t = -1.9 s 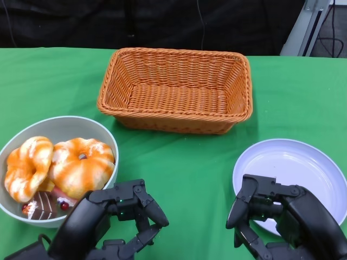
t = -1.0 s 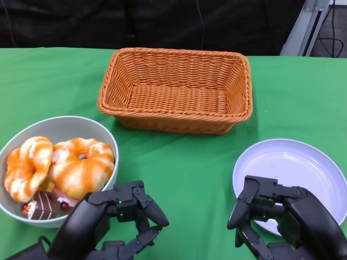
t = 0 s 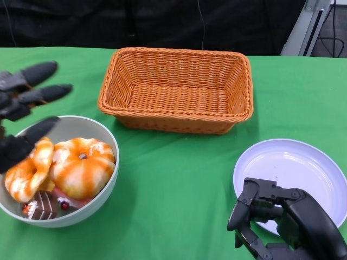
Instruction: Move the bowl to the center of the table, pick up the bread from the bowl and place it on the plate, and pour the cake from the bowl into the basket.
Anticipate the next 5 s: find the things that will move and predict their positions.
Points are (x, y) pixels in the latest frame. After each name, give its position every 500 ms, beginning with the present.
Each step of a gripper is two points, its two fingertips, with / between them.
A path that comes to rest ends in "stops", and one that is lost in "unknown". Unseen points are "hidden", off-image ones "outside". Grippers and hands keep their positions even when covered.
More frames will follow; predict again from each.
pale green bowl: (56, 172) (56, 172) (56, 172) (56, 172) (60, 172) (78, 173) (98, 173) (131, 176) (153, 178) (162, 178) (165, 178)
orange ring-shaped bread: (28, 168) (28, 168) (28, 168) (28, 168) (32, 169) (49, 174) (72, 178) (108, 185) (131, 188) (141, 189) (145, 189)
orange ring-shaped bread: (81, 167) (81, 167) (81, 167) (81, 167) (85, 167) (100, 166) (119, 163) (148, 164) (167, 165) (174, 164) (176, 163)
chocolate cake slice: (40, 206) (40, 206) (40, 206) (40, 206) (45, 207) (68, 210) (97, 211) (140, 214) (167, 216) (178, 216) (181, 215)
salmon striped cake slice: (72, 197) (72, 197) (72, 197) (72, 197) (76, 196) (95, 196) (118, 194) (151, 194) (172, 194) (179, 192) (182, 192)
yellow cake slice: (43, 184) (43, 184) (43, 184) (43, 184) (47, 184) (66, 188) hidden hidden hidden hidden hidden
left gripper: (58, 118)/(56, 64) outside outside outside (5, 144)/(3, 131) (24, 152)/(20, 134) (46, 161)/(41, 142) (77, 177)/(71, 153) (100, 186)/(94, 161) (110, 190)/(102, 163) (112, 192)/(98, 161)

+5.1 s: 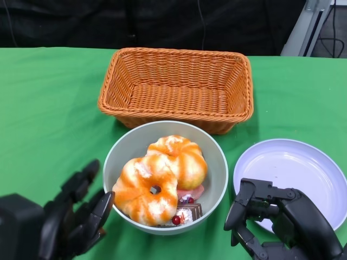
left gripper: (113, 192)/(98, 161) (89, 171)/(70, 124) (83, 169)/(85, 145) (78, 171)/(84, 162) (78, 170)/(83, 163) (79, 166)/(83, 158) (81, 164)/(86, 156) (81, 160)/(85, 153) stops
right gripper: (234, 227)/(224, 229) (236, 227)/(226, 228) (245, 227)/(235, 226) (239, 215)/(220, 195) (216, 205)/(182, 162) (192, 200)/(152, 146) (176, 207)/(137, 150) (164, 207)/(130, 154) (155, 205)/(126, 156) (155, 201)/(128, 158) (155, 197)/(131, 159)

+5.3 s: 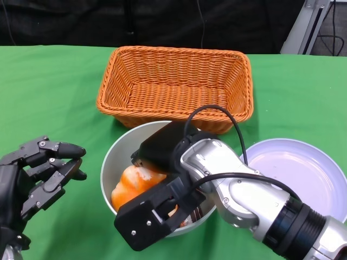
orange ring-shaped bread: (145, 194) (145, 191) (146, 187) (147, 182) (155, 162) (210, 146) (252, 162) (278, 177) (278, 187) (278, 186) (272, 184)
orange ring-shaped bread: hidden hidden hidden (189, 161) (209, 144) (261, 140) (299, 165) (320, 184) (318, 194) (317, 190) (312, 187)
chocolate cake slice: (184, 215) hidden hidden hidden (175, 217) stops
left gripper: (81, 159)/(86, 152) (83, 161)/(87, 153) (84, 162)/(89, 155) (86, 164)/(92, 157) (85, 165)/(89, 158) (81, 165)/(86, 158) (75, 163)/(79, 156) (71, 162)/(76, 156) (71, 164)/(76, 157) stops
right gripper: (155, 195)/(132, 160) (153, 190)/(131, 157) (152, 186)/(130, 153) (152, 179)/(130, 147) (159, 160)/(141, 122) (218, 145)/(200, 102) (259, 162)/(248, 123) (284, 176)/(277, 140) (284, 187)/(278, 153) (282, 186)/(279, 152) (275, 185)/(273, 152)

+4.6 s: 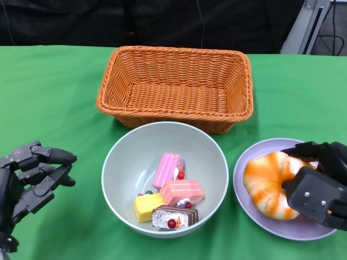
orange ring-shaped bread: (278, 185) (271, 184) (270, 187) (271, 187) (271, 186) (269, 184) stops
orange ring-shaped bread: (317, 188) (311, 187) hidden hidden hidden (309, 187) stops
left gripper: (72, 165)/(76, 158) (72, 165)/(76, 159) (72, 166)/(76, 159) (72, 166)/(77, 159) (72, 166)/(77, 159) (72, 166)/(77, 160) (72, 167)/(76, 160) (70, 167)/(75, 161) (70, 168)/(75, 162) (76, 178)/(84, 158) (95, 229)/(121, 167)
right gripper: (282, 185)/(279, 152) (273, 185)/(272, 152) (273, 188)/(269, 155) (273, 188)/(272, 153) (272, 188)/(271, 148) (270, 188)/(267, 141) (268, 188)/(266, 140) (264, 180)/(261, 126) (257, 170)/(249, 124) (261, 165)/(250, 157) (266, 164)/(259, 159)

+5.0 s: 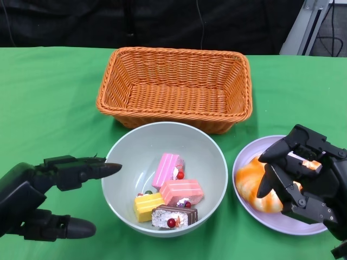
pale green bowl: (165, 179) (165, 179) (165, 179) (165, 179) (165, 180) (164, 180) (161, 179) (160, 178) (161, 177) (162, 176) (158, 171)
chocolate cake slice: (175, 217) (175, 217) (175, 217) (175, 217) (175, 218) (176, 219) (177, 216) (178, 213) (179, 213) (180, 212) (179, 206)
salmon striped cake slice: (182, 193) (182, 193) (182, 193) (182, 193) (182, 193) (182, 193) (179, 190) (178, 187) (180, 186) (182, 185) (180, 179)
yellow cake slice: (149, 207) (149, 207) (149, 207) (149, 207) (149, 206) (150, 206) (150, 205) (151, 204) (152, 202) (153, 200) (152, 196)
pink striped cake slice: (169, 171) (169, 171) (169, 171) (169, 171) (168, 171) (166, 171) (161, 171) (160, 170) (161, 168) (162, 166) (160, 162)
left gripper: (95, 229)/(121, 167) (103, 242)/(143, 186) (108, 237)/(144, 202) (114, 233)/(145, 213) (118, 239)/(150, 221) (123, 251)/(157, 230) (126, 252)/(160, 230) (128, 247)/(159, 228) (129, 241)/(157, 226) (131, 234)/(154, 225) (132, 229)/(152, 220)
right gripper: (266, 164)/(259, 159) (266, 164)/(259, 159) (268, 168)/(259, 163) (269, 170)/(259, 166) (269, 170)/(259, 166) (269, 170)/(258, 166) (267, 171)/(255, 167) (267, 172)/(255, 167) (268, 173)/(256, 168) stops

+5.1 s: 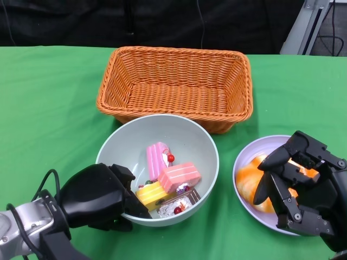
pale green bowl: (157, 170) (171, 178) (155, 160) (168, 120) (182, 79) (196, 39) (213, 30) (232, 29) (234, 27) (232, 23) (230, 21)
chocolate cake slice: (178, 204) (184, 216) (173, 201) hidden hidden hidden hidden hidden hidden hidden (188, 82)
salmon striped cake slice: (179, 178) (190, 190) (181, 172) (194, 130) (208, 87) (222, 44) (222, 33) hidden hidden hidden hidden
yellow cake slice: (151, 195) (160, 204) (146, 189) (164, 148) (182, 106) (200, 65) hidden hidden hidden hidden hidden
pink striped cake slice: (159, 161) (172, 169) (162, 150) (172, 114) (183, 77) (194, 41) hidden hidden hidden hidden (158, 100)
left gripper: (132, 227)/(151, 218) (133, 231)/(149, 222) (118, 221)/(133, 215) (141, 181)/(153, 165) (164, 140)/(172, 114) (187, 100)/(192, 64) (211, 79)/(210, 39) (235, 62)/(221, 24) (234, 41)/(215, 17) (226, 19)/(204, 11) (222, 5)/(198, 8)
right gripper: (270, 173)/(258, 168) (269, 173)/(258, 168) (269, 172)/(258, 167) (264, 178)/(253, 173) (258, 183)/(248, 178) (253, 189)/(243, 184) (252, 191)/(240, 188) (252, 193)/(240, 190) (252, 195)/(241, 192) (253, 197)/(242, 193) (253, 198)/(242, 194)

